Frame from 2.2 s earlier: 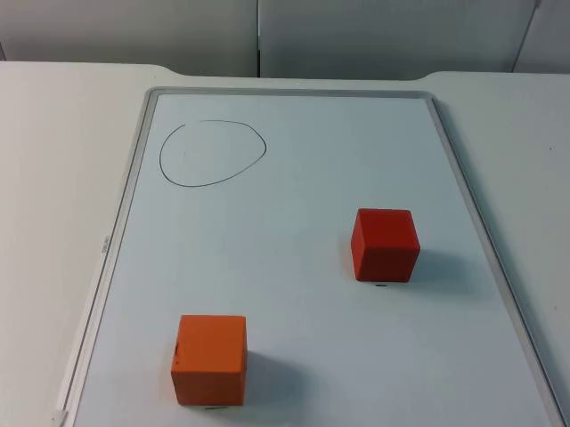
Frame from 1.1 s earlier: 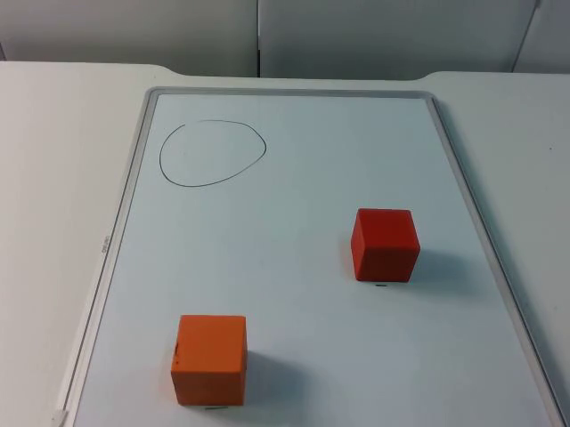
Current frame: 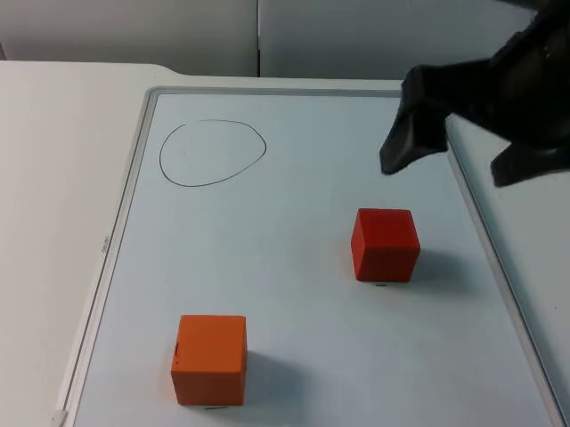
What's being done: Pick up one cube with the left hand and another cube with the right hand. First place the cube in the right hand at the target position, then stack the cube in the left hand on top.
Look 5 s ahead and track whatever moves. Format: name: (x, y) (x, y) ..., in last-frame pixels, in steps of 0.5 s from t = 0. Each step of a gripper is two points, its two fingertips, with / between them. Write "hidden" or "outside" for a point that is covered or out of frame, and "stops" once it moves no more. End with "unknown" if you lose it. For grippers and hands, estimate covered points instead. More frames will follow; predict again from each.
red cube: (385, 245) (385, 245) (388, 245) (414, 180) (446, 84) hidden hidden hidden hidden hidden hidden
robot's left gripper: outside outside outside outside outside outside outside outside outside outside/(26, 97) (74, 218)/(164, 209)
robot's right gripper: (394, 169)/(480, 180) (353, 221)/(435, 234) (340, 247)/(414, 255) (371, 227)/(417, 227) outside outside stops

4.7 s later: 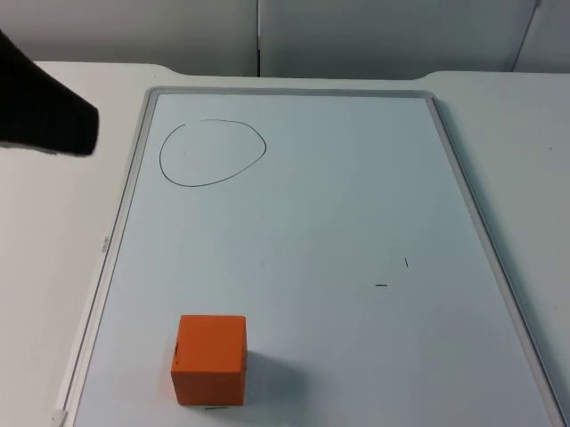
robot's left gripper: outside/(79, 143) (119, 257)/(210, 255) (147, 349)/(241, 357) (156, 348)/(249, 352) (176, 352)/(268, 359) (193, 360)/(248, 363) (186, 190)/(243, 201) outside/(21, 15) outside stops

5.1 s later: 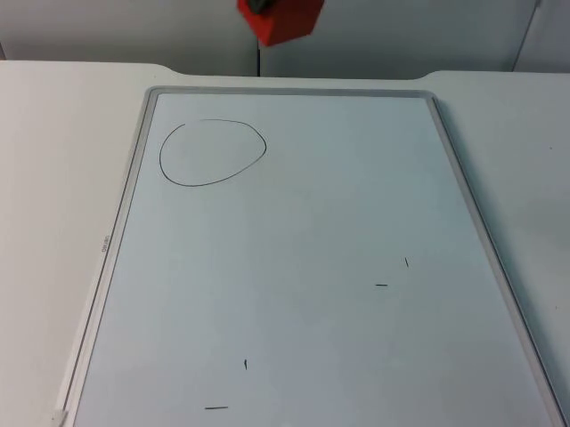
red cube: (280, 9) (216, 125) (209, 127) (223, 131) (226, 133) (226, 133) (222, 137) stops
orange cube: hidden hidden hidden hidden hidden hidden hidden hidden hidden (124, 38) (187, 28)
robot's left gripper: outside outside outside outside outside outside outside outside outside (98, 3)/(159, 27) (185, 3)/(226, 22)
robot's right gripper: (243, 11)/(283, 2) (192, 128)/(225, 112) (186, 133)/(218, 118) (202, 138)/(233, 124) (202, 139)/(234, 125) (202, 139)/(234, 126) (200, 145)/(231, 131) (189, 143)/(234, 124) outside outside outside

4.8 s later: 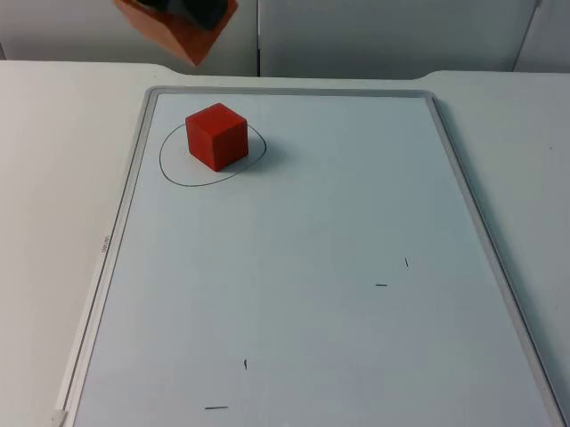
orange cube: (176, 16) (203, 46) (201, 64) (199, 82) (204, 89) (208, 95) (212, 101) stops
robot's left gripper: outside/(215, 12) (205, 42)/(239, 56) (194, 69)/(224, 81) (195, 80)/(225, 90) (201, 101)/(231, 110) (199, 99)/(248, 113) outside outside stops

